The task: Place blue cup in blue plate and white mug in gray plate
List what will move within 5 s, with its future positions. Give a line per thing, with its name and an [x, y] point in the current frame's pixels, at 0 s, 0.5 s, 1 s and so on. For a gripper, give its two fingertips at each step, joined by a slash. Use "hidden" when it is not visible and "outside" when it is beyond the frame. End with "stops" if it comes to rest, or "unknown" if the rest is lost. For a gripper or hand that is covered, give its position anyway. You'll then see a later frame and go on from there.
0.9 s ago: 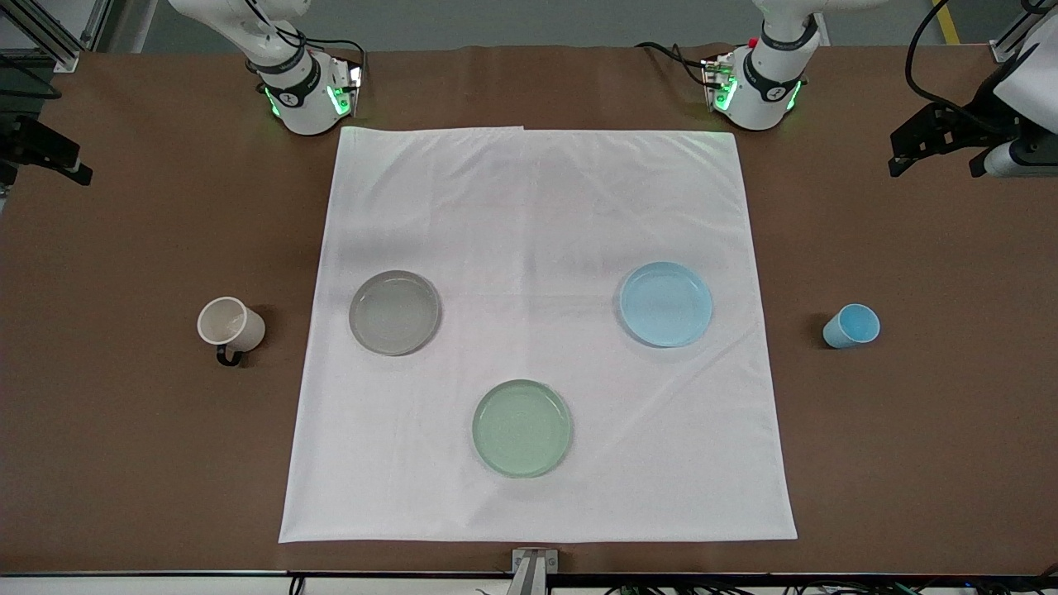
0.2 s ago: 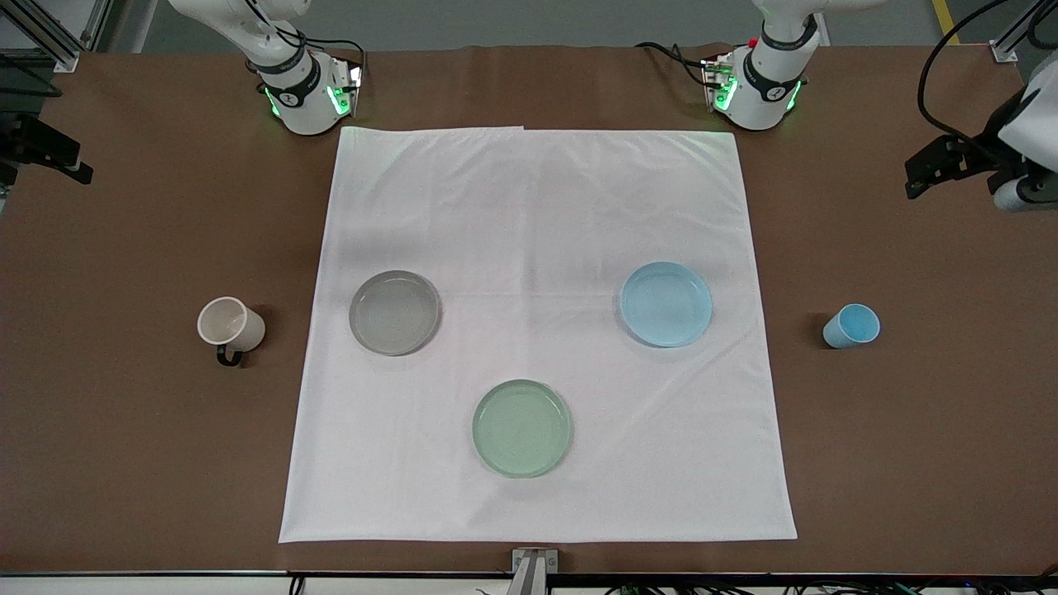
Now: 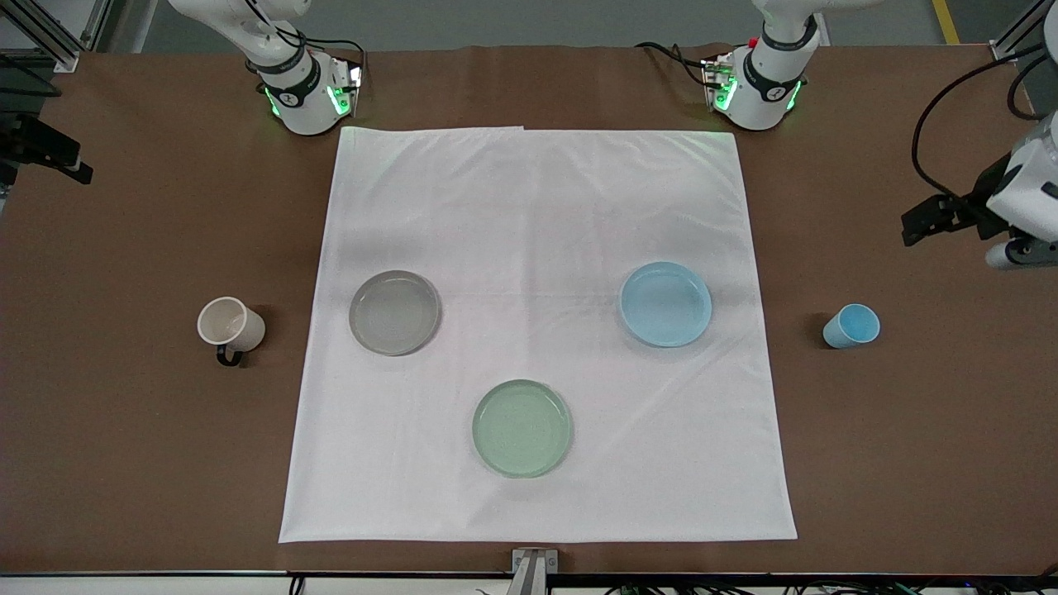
blue cup: [851, 326] [851, 326] [851, 326] [849, 327] [846, 328] [827, 327] [759, 316] [690, 300] [675, 301] stops
white mug with black handle: [230, 327] [230, 327] [230, 327] [230, 327] [231, 327] [233, 327] [238, 326] [266, 322] [346, 310] [376, 304] [389, 302]
robot's left gripper: [909, 237]/[978, 232] [870, 296]/[923, 289] [848, 320]/[893, 312] [850, 326]/[886, 318] [855, 325]/[874, 321] [857, 331]/[859, 330] [769, 314]/[771, 314] [695, 294]/[696, 294] [686, 304]/[698, 301] [712, 328]/[759, 313] [820, 321]/[883, 311]
robot's right gripper: [18, 178]/[88, 177] [27, 202]/[95, 201] [72, 313]/[130, 316] [148, 352]/[195, 356] [195, 349]/[233, 352] [211, 348]/[242, 350] [224, 349]/[232, 350] [244, 349]/[253, 350] [335, 336]/[344, 337] [369, 328]/[378, 330] [381, 323]/[390, 324]

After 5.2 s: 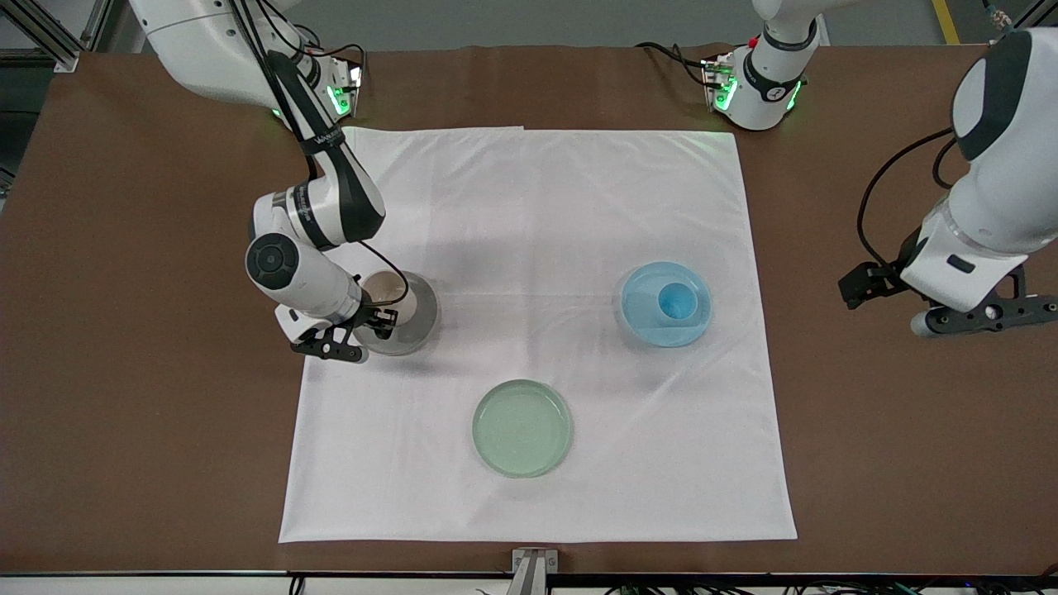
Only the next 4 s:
robot's left gripper: [852, 302]/[920, 293] [890, 220]/[963, 217] [909, 187]/[981, 184] [906, 176]/[979, 175] [893, 173]/[965, 172] [895, 165]/[968, 165] [898, 169]/[971, 168] stops
robot's right gripper: [378, 325]/[386, 326] [356, 327]/[392, 332] [236, 337]/[284, 338] [114, 313]/[171, 316] [71, 305]/[131, 310] [75, 278]/[136, 281] [78, 244]/[140, 246] [41, 200]/[107, 202] [22, 165]/[91, 167]

